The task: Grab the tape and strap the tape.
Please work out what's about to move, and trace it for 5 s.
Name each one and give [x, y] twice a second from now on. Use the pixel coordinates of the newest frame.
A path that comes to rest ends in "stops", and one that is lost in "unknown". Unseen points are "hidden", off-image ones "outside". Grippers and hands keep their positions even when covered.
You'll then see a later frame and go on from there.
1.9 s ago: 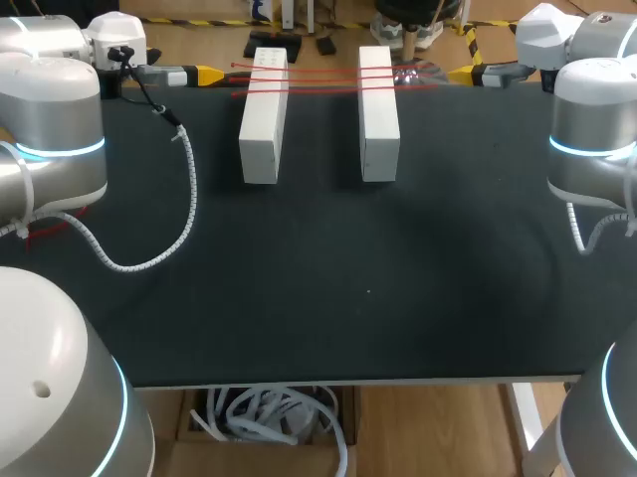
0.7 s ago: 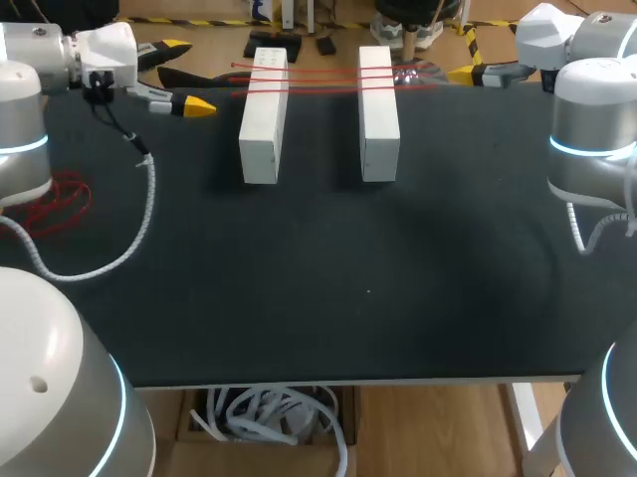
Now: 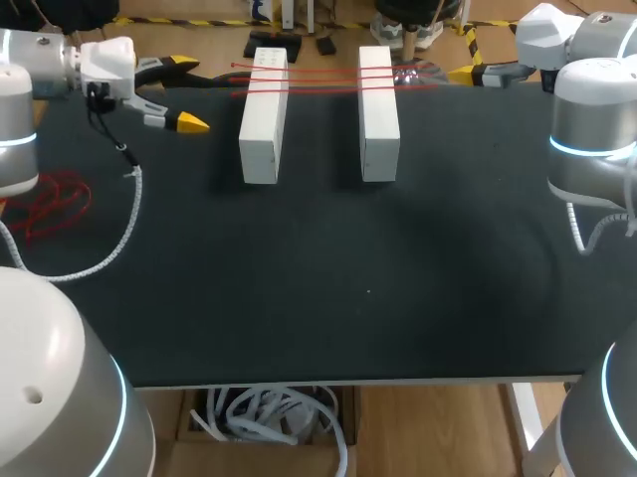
robot's left gripper: [202, 92] [209, 101] [215, 99] [218, 94] [222, 95] [227, 93] [231, 95] [233, 95] [233, 92] [230, 81] [225, 66]

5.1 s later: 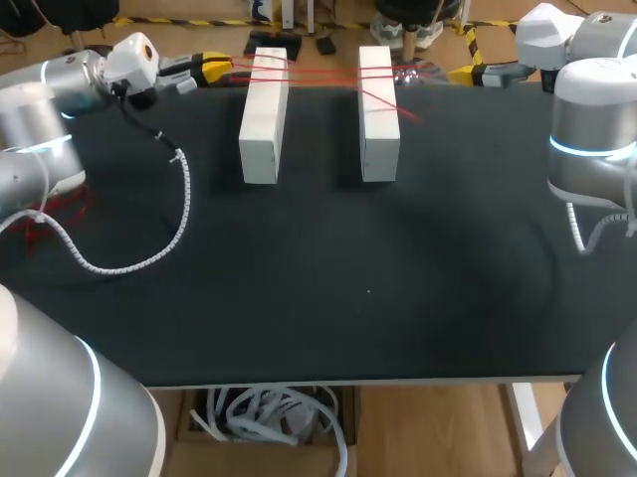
red cable tie: [329, 78] [325, 73] [321, 68] [326, 57] [331, 19] [330, 9] [327, 11] [332, 6] [329, 10] [333, 7] [334, 6]
robot's left gripper: [224, 62] [217, 50] [214, 48] [215, 42] [220, 24] [213, 17] [210, 11] stops
robot's right gripper: [482, 52] [482, 52] [482, 52] [482, 52] [482, 52] [482, 52] [482, 52] [482, 52] [482, 52] [492, 43] [483, 60]

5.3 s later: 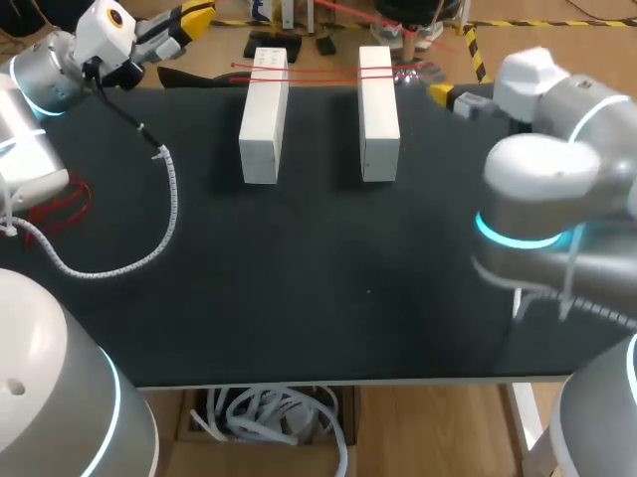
robot's right gripper: [475, 79] [463, 112] [445, 116] [445, 119] [440, 99] [435, 78] [440, 55] [443, 45] [427, 47] [422, 56] [423, 47]

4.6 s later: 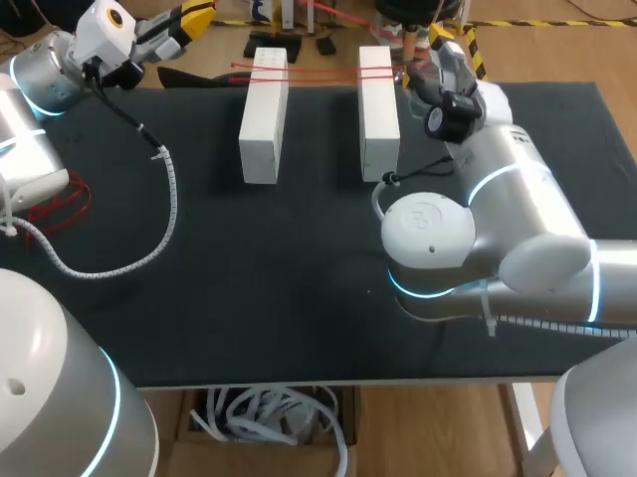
robot's right gripper: [423, 54] [423, 46] [425, 44] [424, 43] [420, 42] stops

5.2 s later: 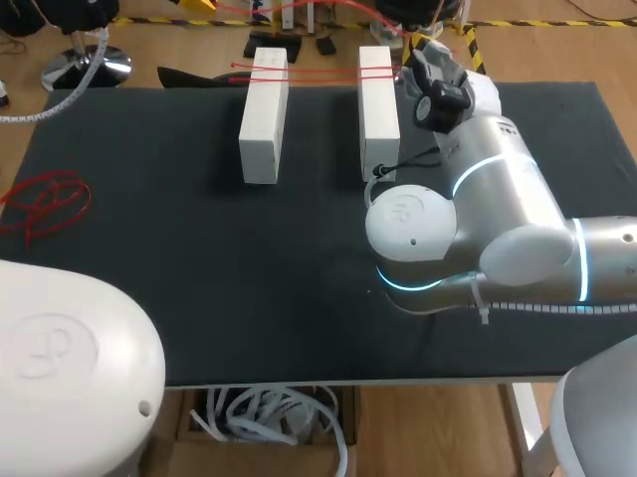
red cable tie: [335, 6] [328, 51] [329, 61] [335, 61] [340, 61] [344, 62] [350, 59] [352, 57] [350, 56] [347, 53] [345, 52]
robot's left gripper: outside [215, 1] outside outside [272, 0] stops
robot's right gripper: [416, 44] [416, 44] [416, 44] [416, 44] [416, 44] [416, 44] [426, 32] [426, 25] [417, 23] [417, 20] [418, 16]

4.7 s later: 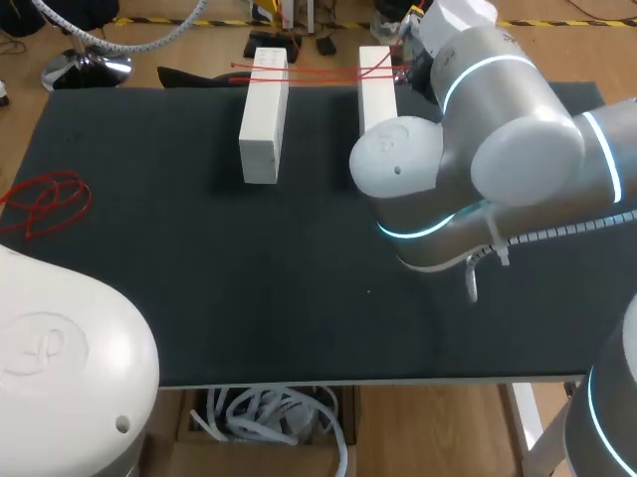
red cable tie: [345, 53] [344, 51] [343, 50] [343, 49] [342, 49] [341, 43] [340, 34] [340, 27] [341, 21] [341, 17] [339, 15]
robot's right gripper: [418, 18] [413, 15] [405, 7] [407, 2] outside outside outside outside outside outside outside

